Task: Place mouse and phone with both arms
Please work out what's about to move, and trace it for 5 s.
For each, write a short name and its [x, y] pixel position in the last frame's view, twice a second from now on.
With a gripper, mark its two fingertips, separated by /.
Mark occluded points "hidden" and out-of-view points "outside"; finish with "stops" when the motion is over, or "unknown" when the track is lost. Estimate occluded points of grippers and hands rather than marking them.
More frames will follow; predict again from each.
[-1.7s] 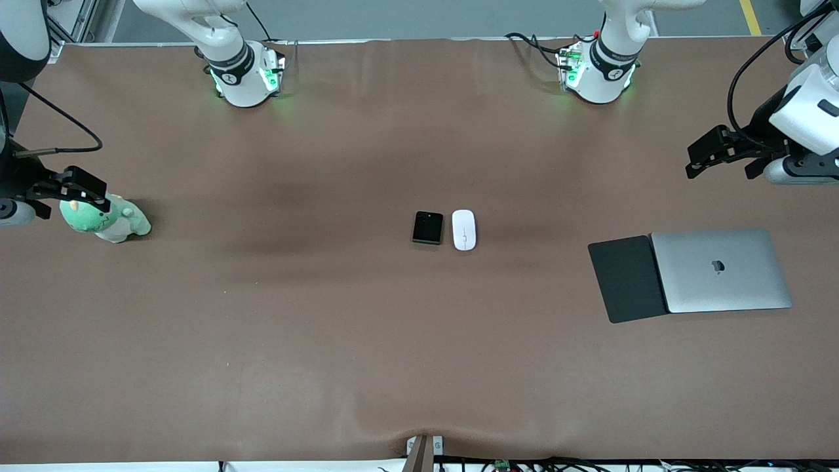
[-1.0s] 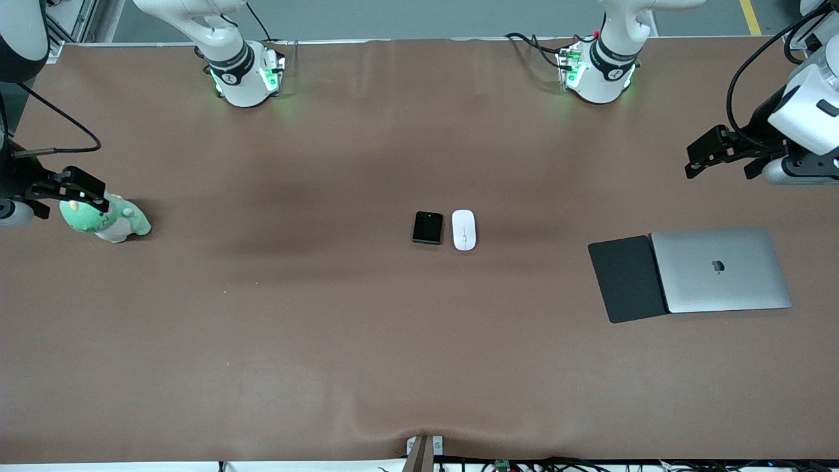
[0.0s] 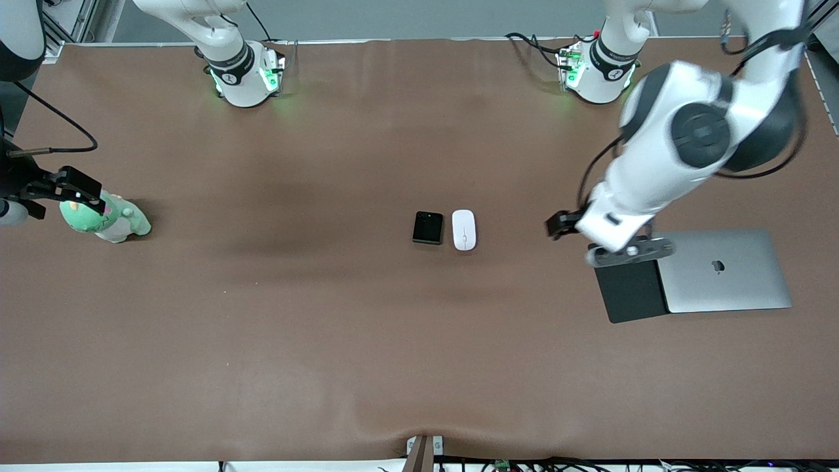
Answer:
robot's left gripper: [558, 234]/[603, 228] [501, 250]/[541, 241] [474, 252]/[511, 242] [471, 251]/[506, 242] [470, 250]/[505, 242] [471, 250]/[506, 242] [465, 247]/[498, 238] [451, 236]/[483, 227] [450, 232]/[482, 224] [450, 228]/[480, 221] [457, 231]/[478, 226]
robot's right gripper: [47, 214]/[102, 208] [48, 214]/[102, 208] [49, 212]/[103, 207] [47, 204]/[101, 200] [36, 170]/[97, 164] [23, 168]/[84, 164] [20, 182]/[77, 183] [43, 184]/[97, 184] [49, 185]/[103, 184] [56, 189]/[109, 188] [93, 199]/[145, 194]

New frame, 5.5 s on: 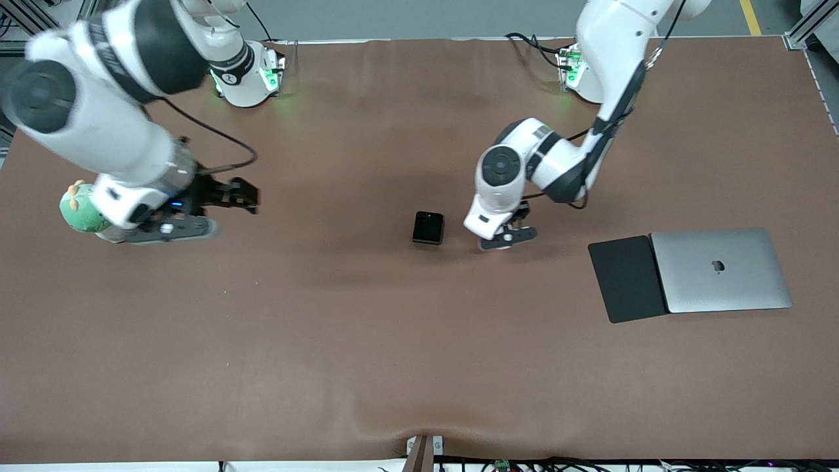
small black phone: [427, 227] [427, 227] [427, 227] [427, 227] [427, 227] [427, 227] [427, 227] [422, 231] [404, 245] [340, 269] [271, 288]
robot's left gripper: [485, 226]/[507, 221] [561, 232]/[585, 230] [622, 246]/[646, 246] [620, 265]/[643, 264] [614, 272]/[636, 271] [611, 274]/[644, 273] [628, 274]/[667, 274] [630, 233]/[675, 233] [662, 198]/[713, 202] [683, 177]/[738, 182] [683, 166]/[737, 171]
robot's right gripper: [204, 214]/[251, 209] [299, 225]/[339, 221] [365, 232]/[401, 230] [394, 221]/[428, 222] [407, 219]/[440, 221] [410, 228]/[443, 230] [411, 227]/[444, 229] [412, 229]/[439, 230] [391, 242]/[418, 247] [334, 263]/[364, 268] [256, 284]/[290, 287]

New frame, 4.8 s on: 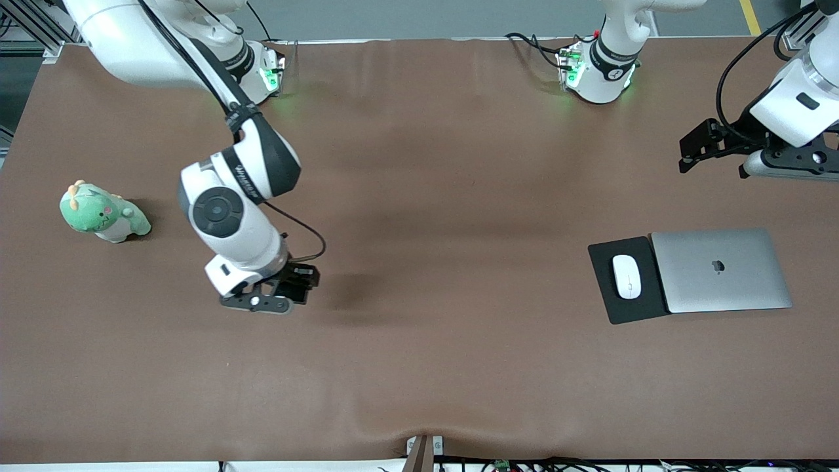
small black phone: [292, 287] [233, 280] [180, 265] [149, 239] [114, 223] [144, 226] [161, 227] [171, 228] [178, 228] stops
robot's right gripper: [276, 282]/[308, 285] [208, 284]/[243, 285] [164, 264]/[198, 263] [130, 240]/[162, 235] [101, 224]/[131, 218] [131, 229]/[159, 224] [150, 227]/[177, 224] [158, 229]/[185, 227] [167, 225]/[193, 224] stops

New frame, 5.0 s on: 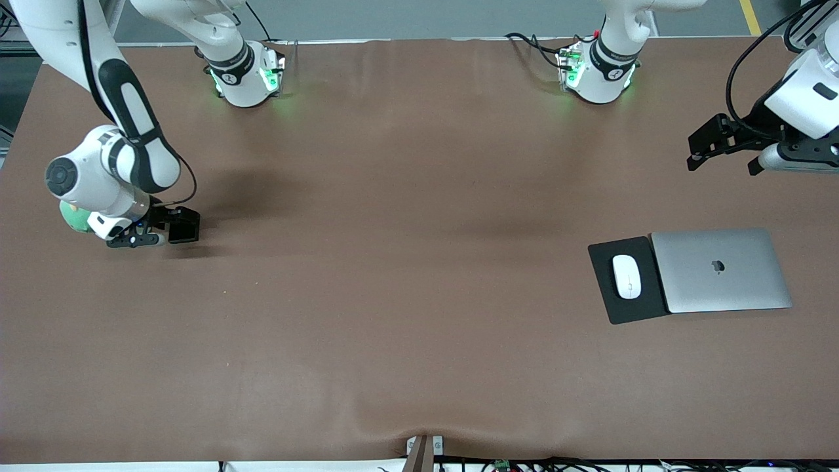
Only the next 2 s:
robot's left gripper: [691, 167]/[747, 171] [697, 174]/[753, 177] [704, 181]/[760, 183] stops
robot's right gripper: [164, 226]/[195, 223] [118, 242]/[154, 235] [79, 245]/[124, 241] [44, 208]/[96, 208] [38, 187]/[92, 187]

